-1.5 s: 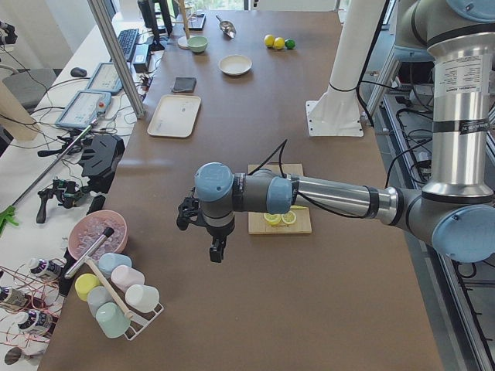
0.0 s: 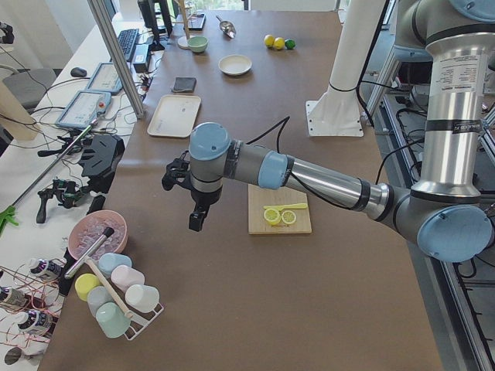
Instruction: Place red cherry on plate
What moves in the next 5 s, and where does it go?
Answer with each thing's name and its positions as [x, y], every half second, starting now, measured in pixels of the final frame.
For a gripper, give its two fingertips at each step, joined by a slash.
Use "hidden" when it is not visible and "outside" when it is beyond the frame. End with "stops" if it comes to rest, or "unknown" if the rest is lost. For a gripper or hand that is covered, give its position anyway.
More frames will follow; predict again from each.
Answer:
cream round plate: [235, 65] [235, 65] [235, 65] [235, 65] [235, 65] [234, 69] [233, 73] [231, 78] [238, 95] [246, 112] [249, 121]
robot's left gripper: [199, 228]/[211, 203] [185, 219]/[200, 196] [186, 219]/[202, 196] [189, 221]/[205, 198] [190, 222]/[206, 199] [190, 222]/[206, 199] [190, 222]/[206, 198] [189, 220]/[205, 197] [190, 218]/[204, 194] [190, 217]/[204, 193] [198, 203]/[208, 179]
robot's right gripper: outside [236, 1]/outside [232, 26]/[231, 19] [233, 51]/[234, 45] [234, 56]/[235, 53] [236, 56]/[236, 55] [235, 55]/[235, 55] [235, 69]/[235, 69] [245, 98]/[245, 98] [253, 107]/[254, 106] [243, 95]/[246, 88]

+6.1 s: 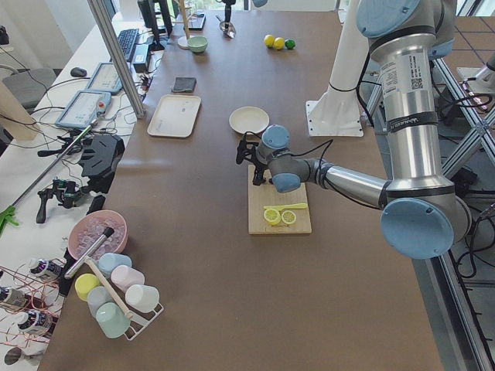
pair of dark red cherries: [267, 181] [267, 181] [267, 180] [266, 178] [266, 176] [253, 148] [250, 138] [249, 130] [248, 123] stops
robot's left gripper: [254, 182]/[258, 162] [263, 185]/[266, 172] [263, 182]/[265, 174] [262, 180]/[263, 175] [261, 174]/[261, 173] [248, 147]/[248, 146] [235, 117]/[235, 116] [244, 114]/[244, 114] [243, 117]/[243, 104] [225, 121]/[225, 105] [196, 157]/[204, 139]
robot's right gripper: [225, 28]/[224, 21] [225, 18]/[224, 11] [225, 18]/[224, 11] [225, 18]/[224, 11] [225, 18]/[224, 11] [226, 17]/[226, 10] [234, 18]/[232, 11] [242, 19]/[241, 12] [244, 17]/[244, 10] [246, 11]/[245, 4] [250, 5]/outside

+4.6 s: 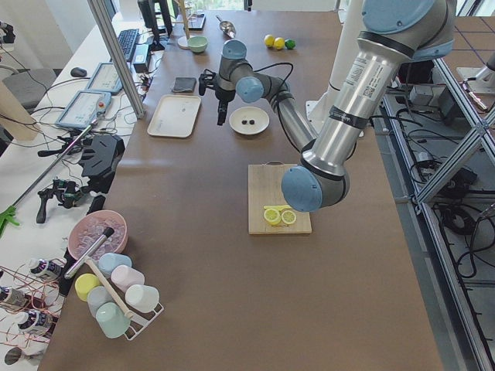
robot's left gripper: [219, 125]/[221, 110] [192, 171]/[202, 152] [194, 242]/[206, 216] [216, 269]/[226, 241] [229, 280]/[234, 250] [232, 282]/[237, 252] [237, 285]/[241, 255] [239, 288]/[243, 257] stops
robot's right gripper: [247, 9]/[245, 2] [251, 4]/outside outside stops

